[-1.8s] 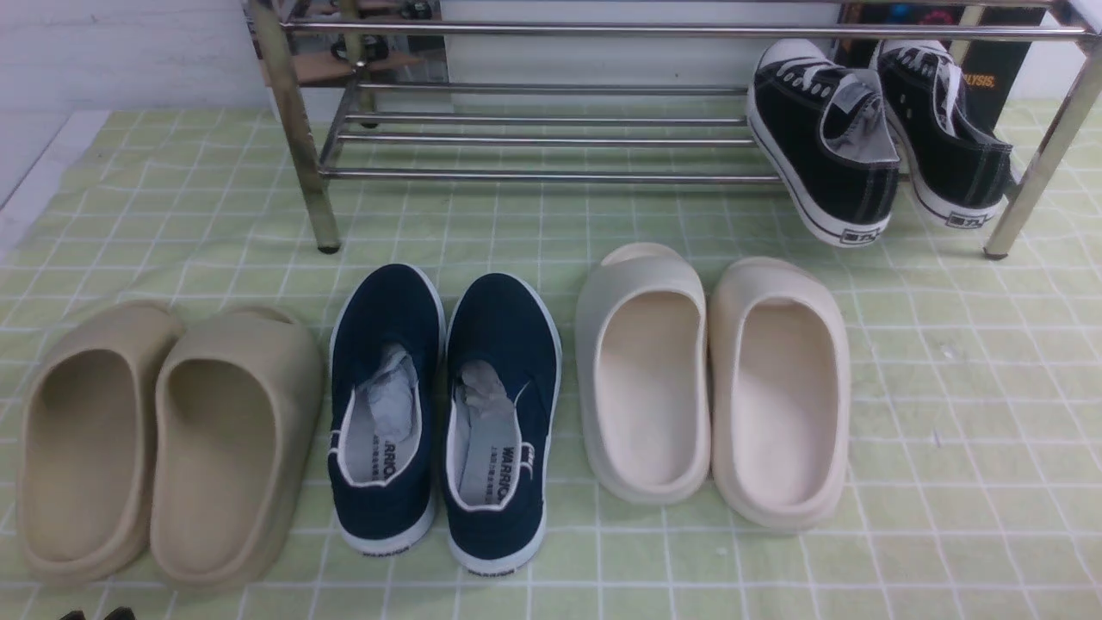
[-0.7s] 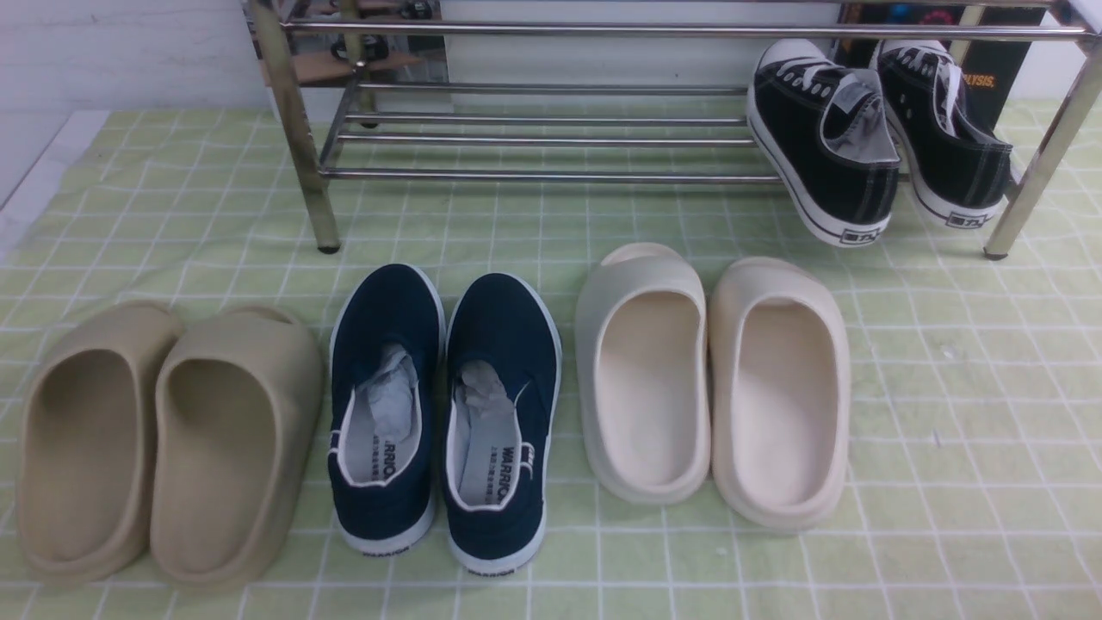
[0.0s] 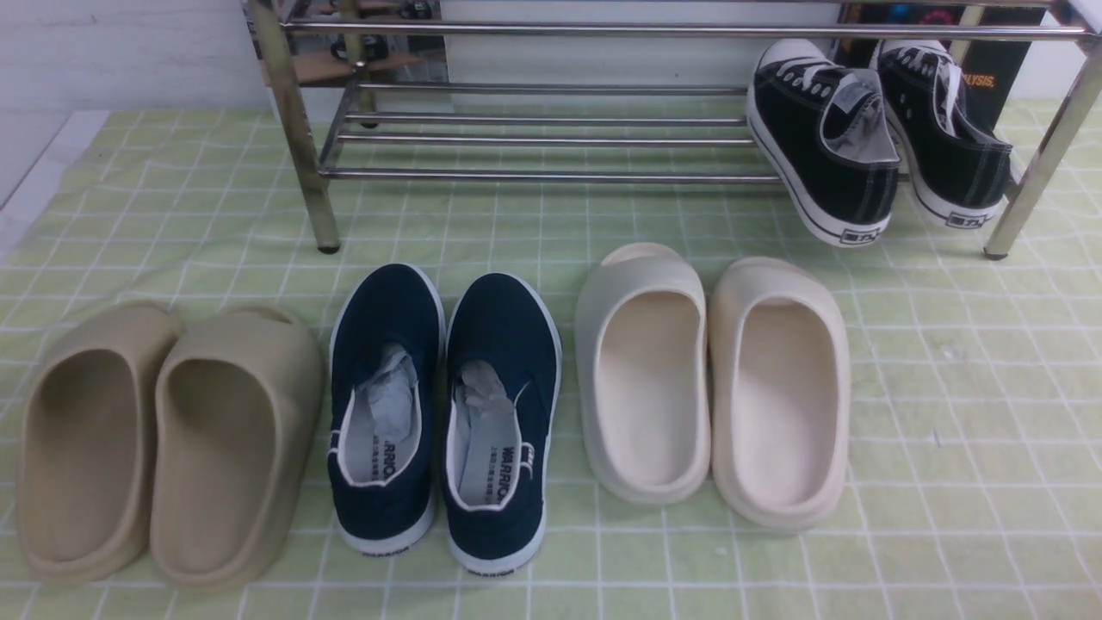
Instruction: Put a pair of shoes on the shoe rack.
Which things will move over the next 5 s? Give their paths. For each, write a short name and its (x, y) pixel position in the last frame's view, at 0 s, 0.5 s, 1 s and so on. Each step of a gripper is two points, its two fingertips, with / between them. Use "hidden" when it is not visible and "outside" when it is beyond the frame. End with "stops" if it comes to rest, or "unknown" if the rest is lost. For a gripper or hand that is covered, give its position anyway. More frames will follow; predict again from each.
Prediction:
navy slip-on canvas shoe: (386, 410) (386, 410) (386, 410) (386, 410) (386, 410) (386, 410) (382, 405) (365, 383) (396, 268) (431, 156) (441, 121)
robot's left gripper: outside (135, 389)/(135, 389) (350, 442)/(350, 442) (352, 426)/(398, 419) (370, 431)/(370, 431) (328, 374)/(377, 371) (356, 416)/(359, 416) (338, 353)/(342, 353) (372, 197)/(376, 196) (428, 107)/(431, 106) (425, 101)/(428, 99)

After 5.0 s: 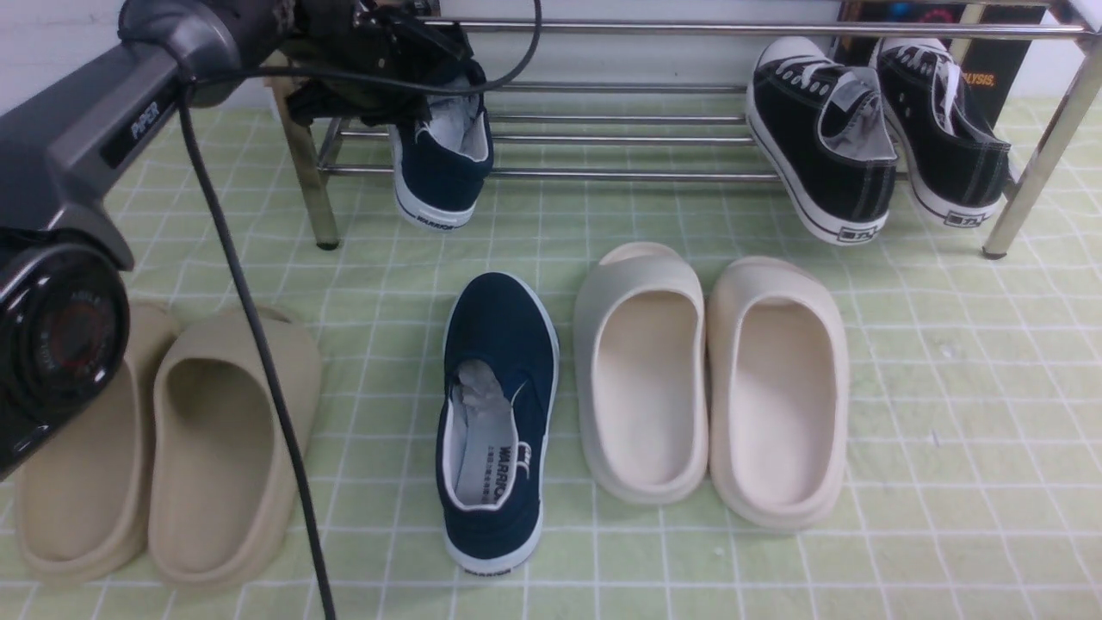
navy slip-on canvas shoe: (441, 121) (438, 124) (434, 128) (432, 133) stops
navy slip-on canvas shoe: (499, 422) (499, 422) (499, 422) (499, 422) (499, 422) (499, 422) (499, 422) (485, 390) (515, 289) (554, 179) (531, 130)
robot's left gripper: (425, 101)/(428, 99) (419, 112)/(430, 108) (392, 128)/(431, 118) (410, 126)/(414, 125) (413, 112)/(418, 111) (379, 90)/(430, 83) (393, 322)/(444, 321) (452, 418)/(462, 418) (494, 270)/(498, 270) (543, 162)/(545, 161) (514, 112)/(516, 111)

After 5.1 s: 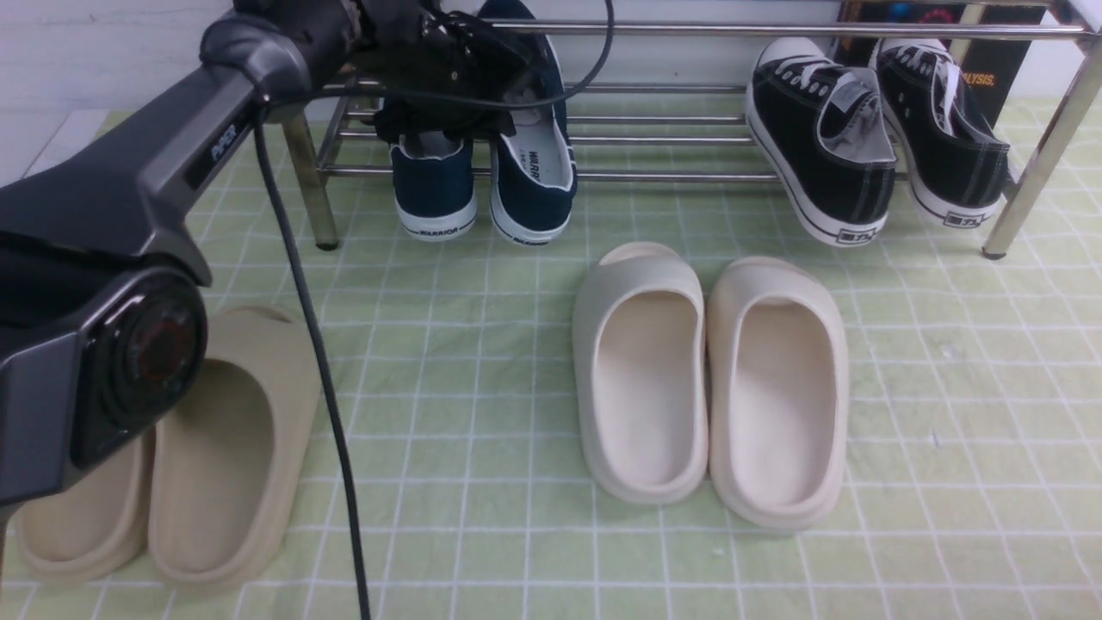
robot's left gripper: (513, 113)/(515, 112) (491, 103)/(534, 87) (466, 37)/(467, 37) (480, 233)/(480, 233) (439, 174)/(439, 174) (322, 50)/(322, 50) (271, 404)/(271, 404) (225, 483)/(225, 483) (106, 573)/(106, 573) outside (115, 618)/(115, 618)

